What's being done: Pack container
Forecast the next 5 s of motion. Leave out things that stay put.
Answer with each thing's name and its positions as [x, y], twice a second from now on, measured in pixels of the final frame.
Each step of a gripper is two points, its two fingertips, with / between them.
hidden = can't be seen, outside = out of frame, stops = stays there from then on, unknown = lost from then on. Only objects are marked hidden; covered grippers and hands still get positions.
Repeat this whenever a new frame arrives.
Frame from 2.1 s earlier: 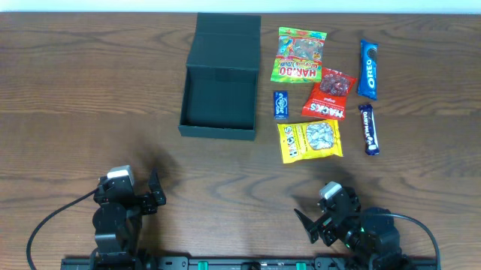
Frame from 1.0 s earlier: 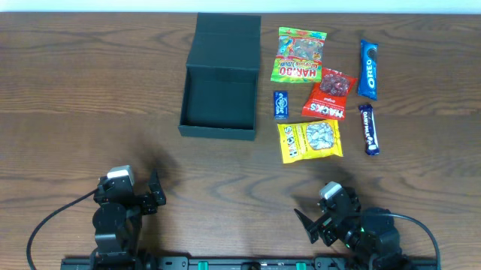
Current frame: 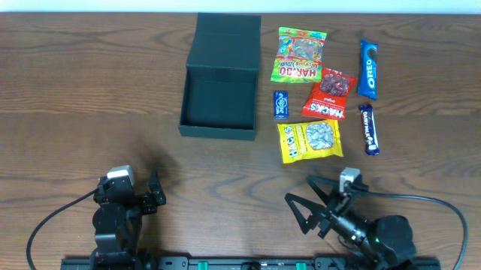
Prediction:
green Haribo bag: [299, 56] [299, 56] [299, 56] [299, 56] [300, 56] [264, 58] [229, 59] [207, 72] [208, 95] [210, 102] [210, 102]
right gripper: [286, 196]/[309, 178] [285, 150]/[311, 137] [274, 60]/[308, 57] [288, 49]/[321, 54] [291, 60]/[304, 61] [258, 63]/[271, 62] [225, 67]/[237, 64] [201, 79]/[214, 75] [191, 95]/[211, 91] [193, 86]/[222, 83] [220, 89]/[247, 88]

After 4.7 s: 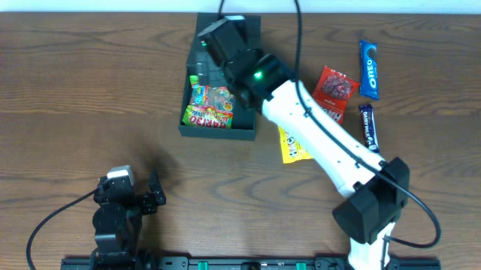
dark green box with lid: [221, 78] [221, 78] [225, 79] [231, 79] [234, 80] [238, 81] [241, 82] [244, 80] [247, 79] stops
green Haribo bag: [210, 102] [210, 102] [215, 104] [222, 106] [227, 107] [231, 108] [236, 109] [237, 107] [239, 105] stops
small blue Eclipse pack: hidden [281, 104] [281, 104] [281, 104] [284, 104] [286, 104] [291, 104] stops
right gripper: [200, 76]/[230, 72] [234, 97]/[259, 98] [250, 106]/[273, 108] [258, 109]/[281, 110] [262, 109]/[285, 110] [267, 110]/[289, 110] [265, 110]/[289, 110] [265, 107]/[288, 106] [265, 103]/[287, 103] [274, 95]/[296, 95] [319, 68]/[344, 70]

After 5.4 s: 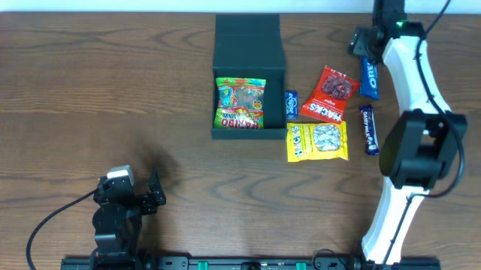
blue Oreo pack: [369, 70] [369, 70] [369, 70] [367, 69] [369, 53] [332, 54] [282, 80] [277, 96] [272, 102] stops
right gripper: [352, 48]/[379, 52] [351, 63]/[378, 69] [354, 63]/[379, 69] [357, 64]/[374, 69] [361, 50]/[374, 54] [324, 53]/[338, 55] [273, 78]/[288, 79] [269, 89]/[287, 90] [283, 79]/[309, 82] [313, 69]/[340, 77] [309, 82]/[337, 89]

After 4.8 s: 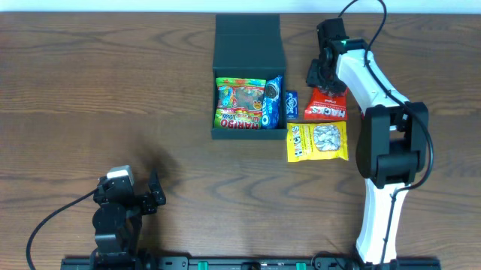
red Hacks bag: [328, 94] [332, 96] [337, 101] [339, 100] [332, 97] [295, 93] [258, 89] [242, 87] stops
right gripper: [309, 81]/[337, 89] [310, 82]/[340, 89] [312, 79]/[348, 88] [320, 84]/[348, 92] [321, 90]/[339, 96] [285, 88]/[300, 94] [249, 85]/[262, 92] [233, 83]/[247, 91] [230, 81]/[247, 91] [230, 88]/[246, 98] [232, 97]/[245, 107]

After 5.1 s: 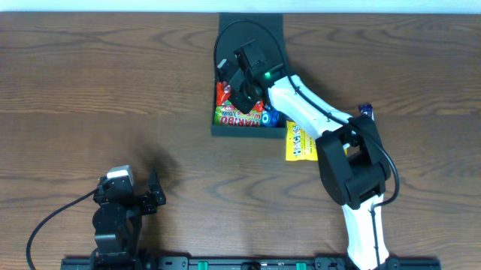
yellow Hacks bag: [316, 142] [316, 142] [316, 142] [316, 142] [316, 142] [318, 141] [314, 130] [268, 95] [255, 93] [250, 99] [245, 106]
right gripper: [232, 99]/[245, 109] [233, 97]/[246, 107] [293, 90]/[329, 87] [301, 127]/[340, 124] [298, 123]/[345, 144] [302, 123]/[335, 145] [303, 120]/[322, 133] [265, 91]/[278, 100] [256, 84]/[269, 91] [256, 83]/[269, 88] [255, 81]/[269, 85]

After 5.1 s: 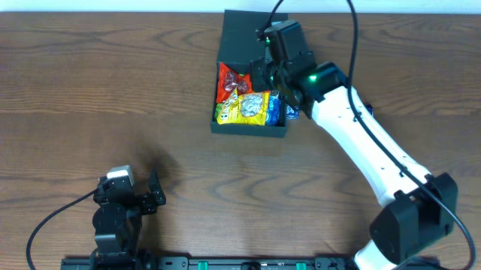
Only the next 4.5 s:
right gripper: [255, 81]/[269, 84] [237, 107]/[250, 105] [234, 108]/[246, 104] [242, 87]/[255, 84] [285, 85]/[302, 86] [327, 84]/[349, 88] [362, 90]/[387, 98] [362, 128]/[388, 136] [360, 127]/[381, 132] [357, 133]/[371, 136]

